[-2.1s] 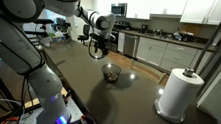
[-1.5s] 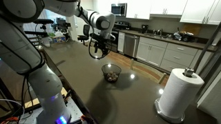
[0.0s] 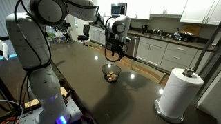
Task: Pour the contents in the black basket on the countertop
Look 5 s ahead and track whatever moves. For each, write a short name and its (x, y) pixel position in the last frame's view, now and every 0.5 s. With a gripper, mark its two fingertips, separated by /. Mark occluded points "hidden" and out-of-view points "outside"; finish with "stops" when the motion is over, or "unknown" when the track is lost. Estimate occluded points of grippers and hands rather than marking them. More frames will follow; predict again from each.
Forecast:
small tan ball: (109, 75) (109, 75) (109, 75) (109, 75) (109, 75) (109, 75) (109, 75) (108, 74) (105, 73) (105, 72) (107, 73)
small tan ball: (112, 76) (112, 76) (112, 76) (112, 76) (112, 76) (112, 76) (112, 76) (110, 76) (106, 75) (107, 73) (109, 74)
gripper: (119, 61)/(113, 57) (118, 67)/(113, 62) (119, 70)/(113, 66) (121, 73)/(115, 68) (119, 74)/(113, 68) (116, 76)/(111, 70) (115, 78)/(110, 72) (113, 77)/(112, 75) (113, 76)/(113, 76) (113, 73)/(113, 73) (114, 70)/(114, 70)

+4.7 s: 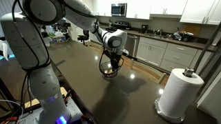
black wire mesh basket: (109, 70) (111, 71) (112, 73) (112, 75) (114, 76) (117, 75) (118, 74) (119, 74) (119, 73) (120, 72) (122, 69)
small tan ball: (108, 74) (110, 76) (111, 80) (111, 85) (113, 86) (117, 85) (118, 85) (114, 83) (103, 83) (95, 84) (95, 84)
small tan ball: (106, 72) (109, 75) (110, 79) (110, 83) (112, 83) (109, 80) (105, 78) stops
small tan ball: (108, 73) (111, 75) (112, 79) (113, 83) (114, 84) (113, 82) (111, 81) (109, 81) (108, 81) stops
small tan ball: (110, 71) (113, 73) (114, 78) (114, 81) (116, 82) (114, 80) (112, 78) stops
small tan ball: (112, 74) (114, 75) (115, 80) (115, 85) (117, 86) (120, 85) (121, 85) (118, 83) (114, 82) stops
small tan ball: (112, 72) (115, 73) (116, 78) (117, 82) (119, 83) (121, 82) (122, 82) (119, 80) (116, 78) stops
small tan ball: (114, 72) (117, 74) (118, 79) (118, 83) (121, 84) (123, 84) (124, 83) (120, 82) (117, 80) stops
gripper: (113, 71)/(113, 71) (114, 70)/(114, 70) (114, 70)/(114, 70) (112, 69)/(112, 70) (114, 67)/(114, 68) (118, 65)/(118, 65) (119, 64)/(119, 64) (118, 63)/(118, 63) (119, 62)/(119, 62) (120, 61)/(120, 62) (121, 61)/(121, 62)

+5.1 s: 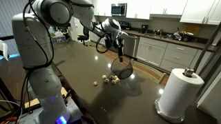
black wire mesh basket: (122, 68) (123, 65) (119, 64) (115, 63) (110, 62) (106, 62) (108, 62) (109, 62) (109, 63) (110, 64) (111, 65)
gripper: (122, 62)/(122, 62) (124, 63)/(124, 63) (123, 64)/(123, 64) (119, 65)/(119, 64) (114, 65)/(114, 64) (113, 65)/(112, 65) (115, 65)/(115, 65) (115, 65)/(115, 65) (116, 66)/(116, 65) (116, 67)/(116, 67) (118, 68)/(117, 68)

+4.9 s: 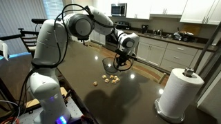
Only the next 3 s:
gripper: (117, 68)/(117, 68) (119, 69)/(118, 69) (120, 70)/(118, 68) (122, 70)/(116, 66) (123, 68)/(117, 63) (125, 67)/(119, 64) (125, 68)/(119, 64)

